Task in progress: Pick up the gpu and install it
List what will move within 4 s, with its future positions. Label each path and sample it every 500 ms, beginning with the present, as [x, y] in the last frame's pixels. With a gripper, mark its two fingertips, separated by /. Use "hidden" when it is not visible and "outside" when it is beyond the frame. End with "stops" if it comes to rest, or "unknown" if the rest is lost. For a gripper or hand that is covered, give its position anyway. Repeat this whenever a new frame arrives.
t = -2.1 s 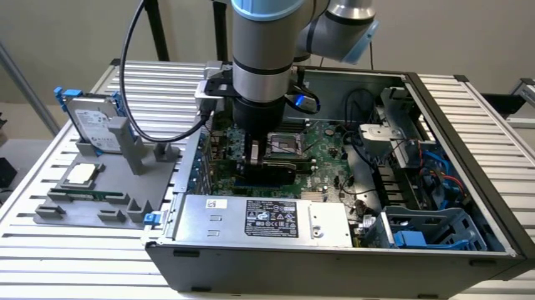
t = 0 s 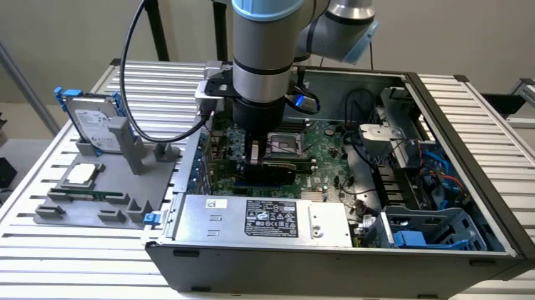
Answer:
gripper: [254, 171]/[254, 171] [254, 172]/[254, 172] [254, 172]/[254, 172] [254, 172]/[254, 172] [254, 173]/[254, 173] [254, 172]/[254, 172] [255, 146]/[253, 183] [256, 138]/[253, 174] [254, 152]/[254, 152]

